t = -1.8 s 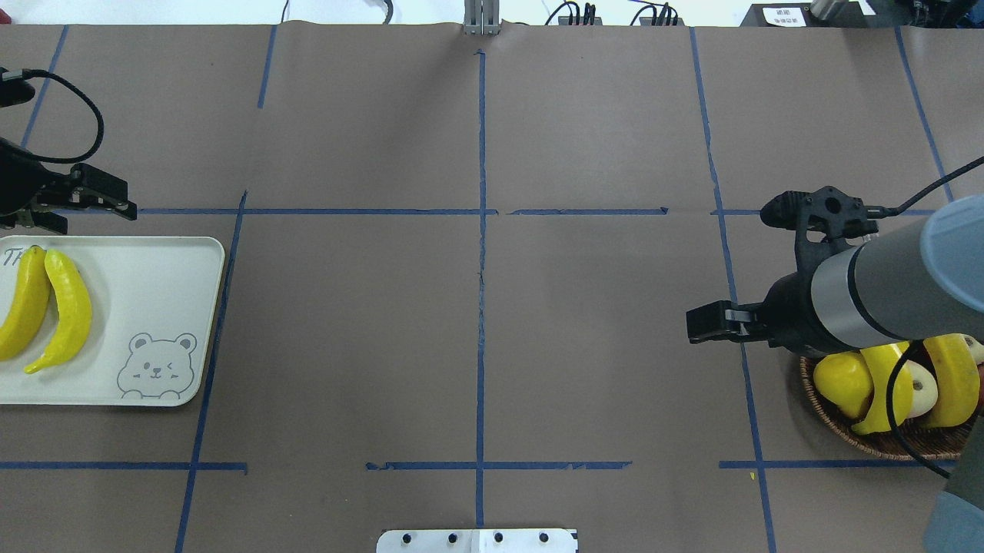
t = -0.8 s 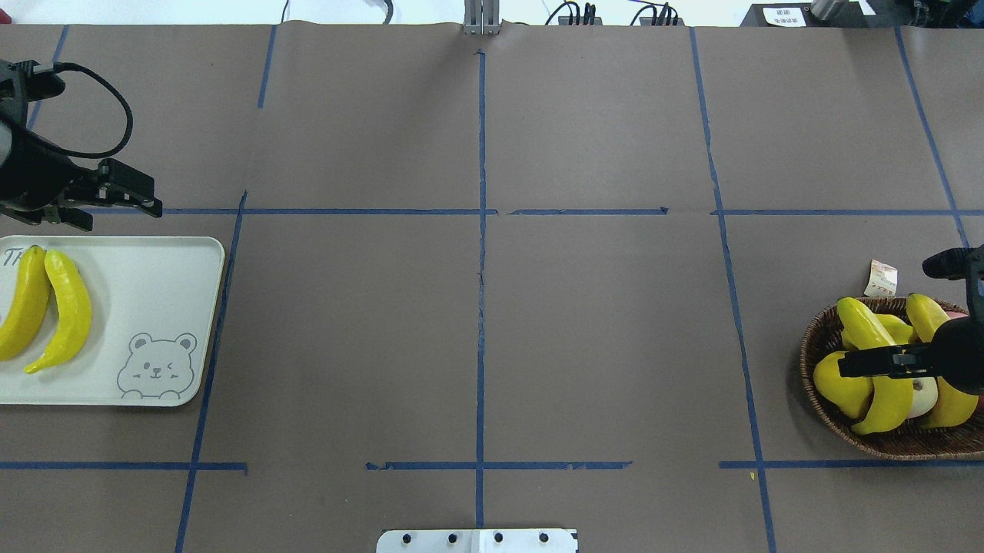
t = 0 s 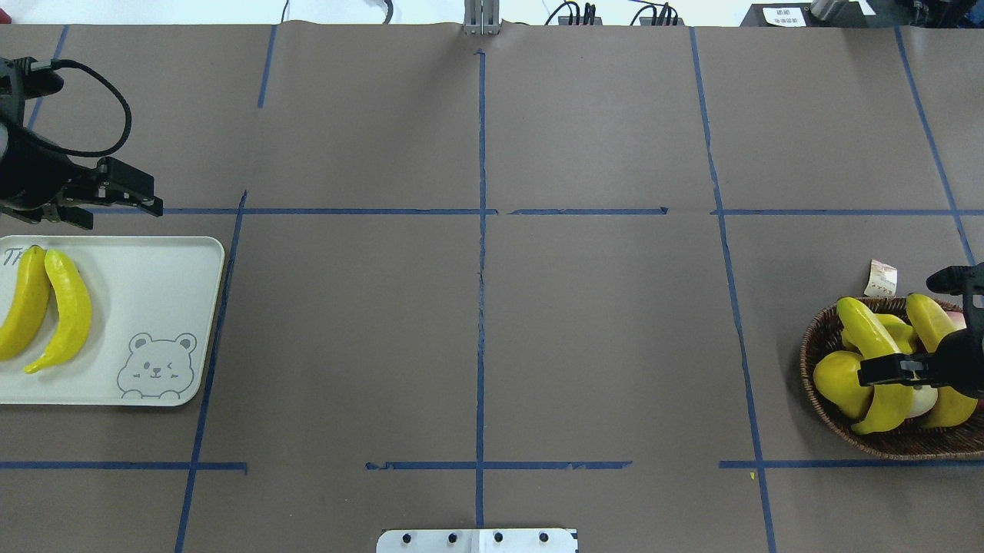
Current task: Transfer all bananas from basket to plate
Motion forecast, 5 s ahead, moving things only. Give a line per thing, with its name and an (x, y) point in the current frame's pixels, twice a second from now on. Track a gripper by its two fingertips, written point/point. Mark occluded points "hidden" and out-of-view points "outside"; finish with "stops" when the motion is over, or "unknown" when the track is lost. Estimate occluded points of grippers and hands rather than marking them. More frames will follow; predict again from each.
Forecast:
bright yellow banana: (886, 366) (886, 366) (886, 366) (887, 363) (889, 356) (872, 310) (789, 279) (628, 281) (548, 279) (516, 280) (508, 285)
robot's left gripper: (93, 221)/(158, 210) (94, 221)/(159, 209) (94, 221)/(160, 209) (94, 221)/(159, 209) (94, 221)/(159, 209) (97, 220)/(162, 208) (133, 222)/(196, 211) (211, 227)/(273, 208) (320, 244)/(374, 212) (398, 250)/(450, 216) (450, 256)/(503, 223)
robot's right gripper: (862, 377)/(928, 379) (865, 381)/(931, 383) (867, 387)/(930, 389) (869, 394)/(922, 396) (888, 389)/(916, 392) (909, 337)/(935, 342) (789, 311)/(812, 312) (617, 314)/(643, 310) (542, 316)/(570, 312) (511, 317)/(541, 315) (503, 321)/(533, 319)

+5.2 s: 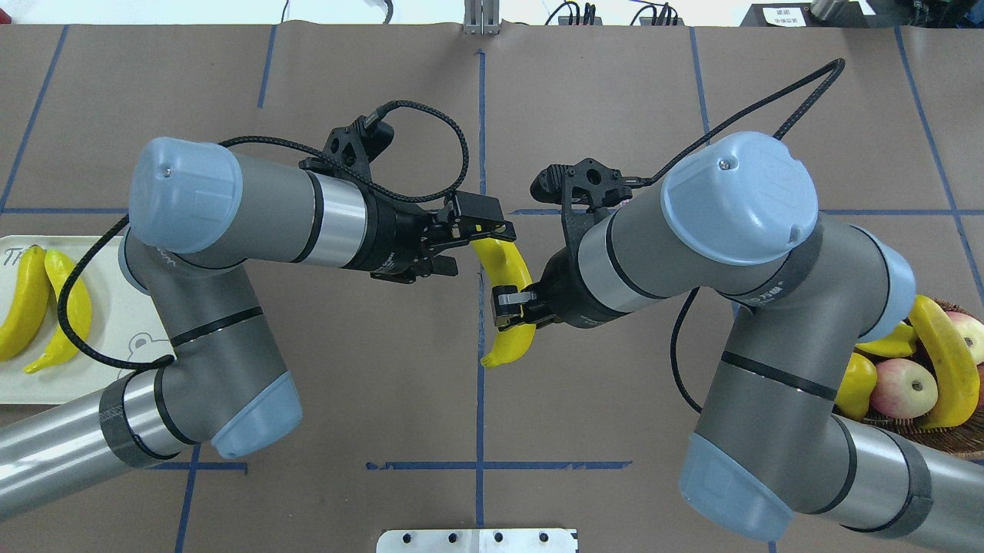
bright yellow banana: (507, 287) (503, 290) (496, 290) (488, 290) (440, 287) (319, 277) (194, 281) (137, 293) (112, 306) (117, 312) (117, 312)
robot's left gripper: (457, 264)/(510, 233) (466, 273)/(516, 244) (487, 269)/(511, 256) (483, 270)/(506, 257) (451, 265)/(473, 253) (325, 252)/(348, 241) (187, 263)/(211, 258) (130, 274)/(156, 270) (105, 288)/(131, 284) (69, 286)/(129, 277) (91, 270)/(153, 260)
robot's right gripper: (502, 322)/(532, 320) (499, 324)/(529, 321) (494, 327)/(524, 324) (480, 328)/(541, 322) (496, 310)/(567, 305) (566, 277)/(633, 276) (606, 272)/(673, 272) (613, 273)/(679, 274) (614, 270)/(680, 271) (636, 261)/(702, 264) (751, 266)/(817, 260)

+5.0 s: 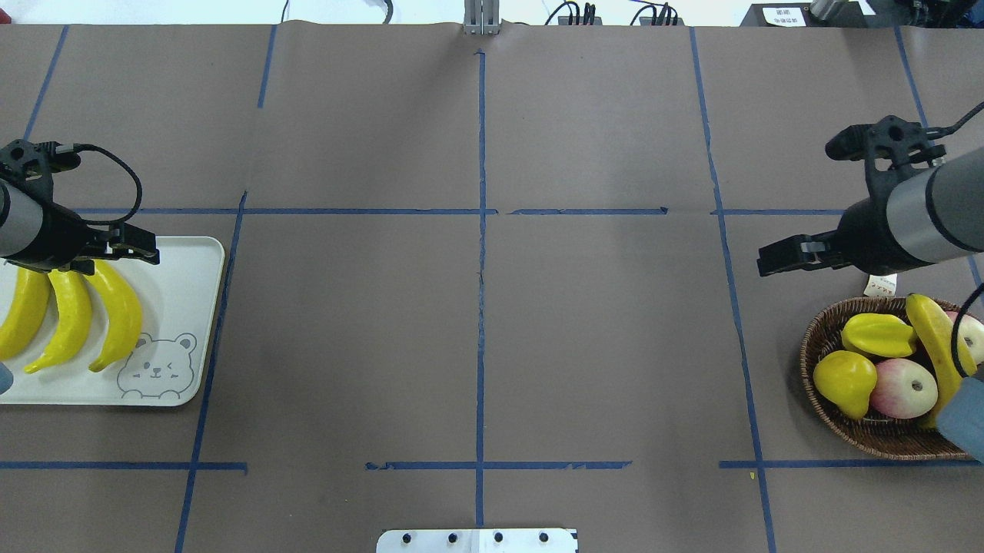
darker speckled banana: (950, 363) (950, 363) (950, 363) (950, 363) (950, 363) (947, 367) (950, 364) (962, 355) (965, 319) (919, 264) (835, 224)
robot's left gripper: (94, 268)/(155, 258) (123, 247)/(183, 237) (137, 244)/(197, 232) (142, 242)/(201, 230) (143, 242)/(202, 230) (143, 241)/(203, 230) (144, 241)/(204, 229) (145, 241)/(205, 229) (149, 242)/(208, 230) (174, 232)/(232, 218) (287, 217)/(344, 191)
robot's right gripper: (765, 268)/(831, 261) (917, 303)/(978, 295) (959, 351)/outside (943, 386)/outside (949, 395)/outside (946, 402)/outside (952, 399)/(978, 395) (967, 389)/outside (982, 361)/outside (924, 298)/(946, 296) (837, 255)/(858, 253)

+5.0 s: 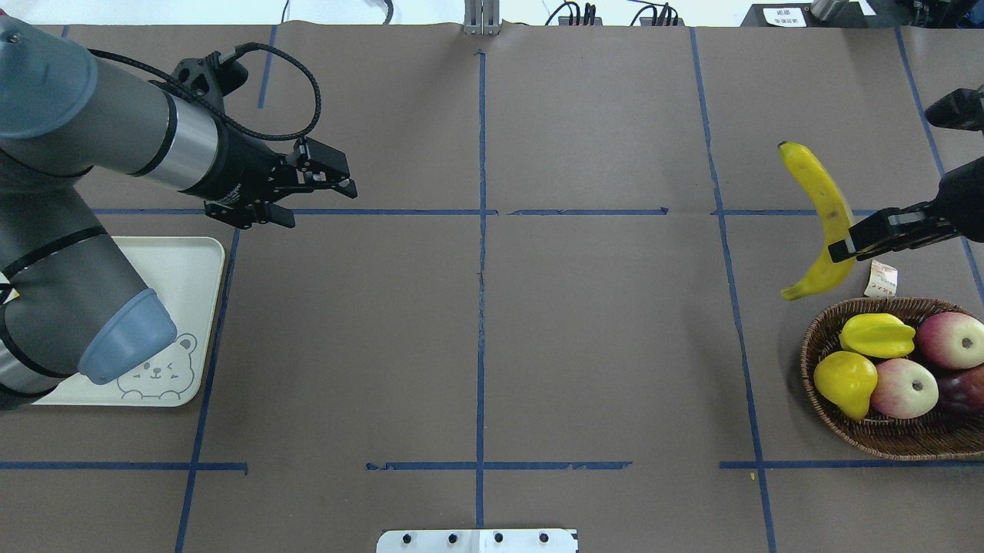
darker speckled banana: (827, 221) (701, 209) (609, 225) (521, 246) (493, 263) (489, 269) (487, 270) (477, 262) (413, 244) (305, 237) (231, 261)
robot's left gripper: (294, 218)/(351, 191) (340, 224)/(395, 192) (371, 222)/(424, 188) (418, 215)/(470, 176) (446, 229)/(497, 192) (464, 258)/(516, 222) (487, 255)/(505, 243) (482, 251)/(500, 239) (421, 226)/(438, 214) (286, 217)/(304, 208) (210, 236)/(229, 228)
robot's right gripper: (828, 254)/(849, 253) (700, 239)/(723, 240) (584, 243)/(611, 243) (516, 281)/(544, 281) (488, 301)/(517, 300) (483, 305)/(512, 305) (480, 309)/(510, 308) (463, 311)/(526, 308) (477, 304)/(549, 301) (519, 282)/(588, 283) (547, 267)/(615, 270)

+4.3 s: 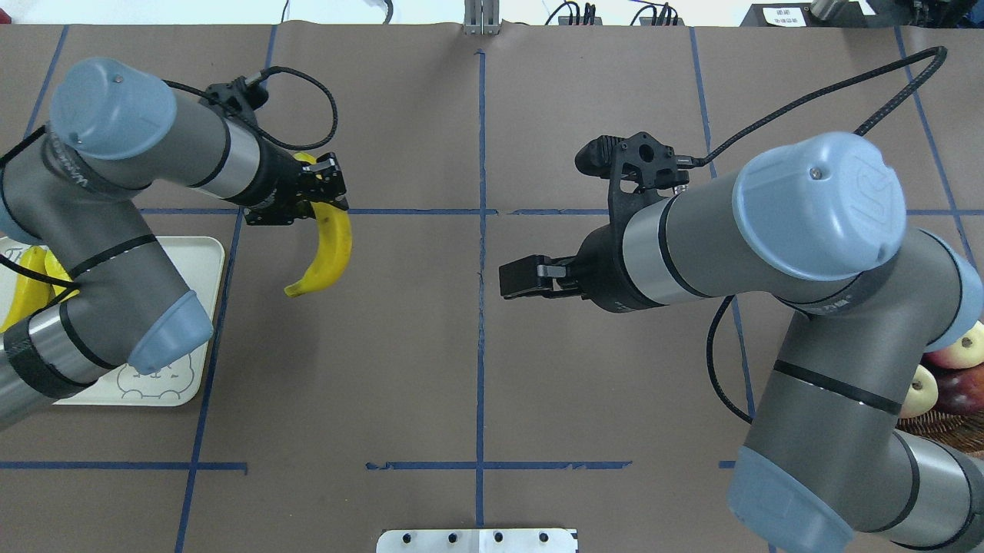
darker speckled banana: (327, 229) (254, 253) (181, 278) (146, 294) (152, 302) stops
robot's left gripper: (325, 215)/(343, 205) (235, 229)/(253, 220) (162, 261)/(181, 254) (142, 282)/(164, 274) (130, 290)/(189, 270) (81, 241)/(144, 231) outside outside outside outside outside
robot's right gripper: (509, 289)/(579, 289) (538, 271)/(606, 273) (554, 266)/(622, 269) (564, 260)/(632, 264) (617, 247)/(683, 252) (757, 224)/(822, 215) (920, 191)/(981, 173) outside outside outside outside

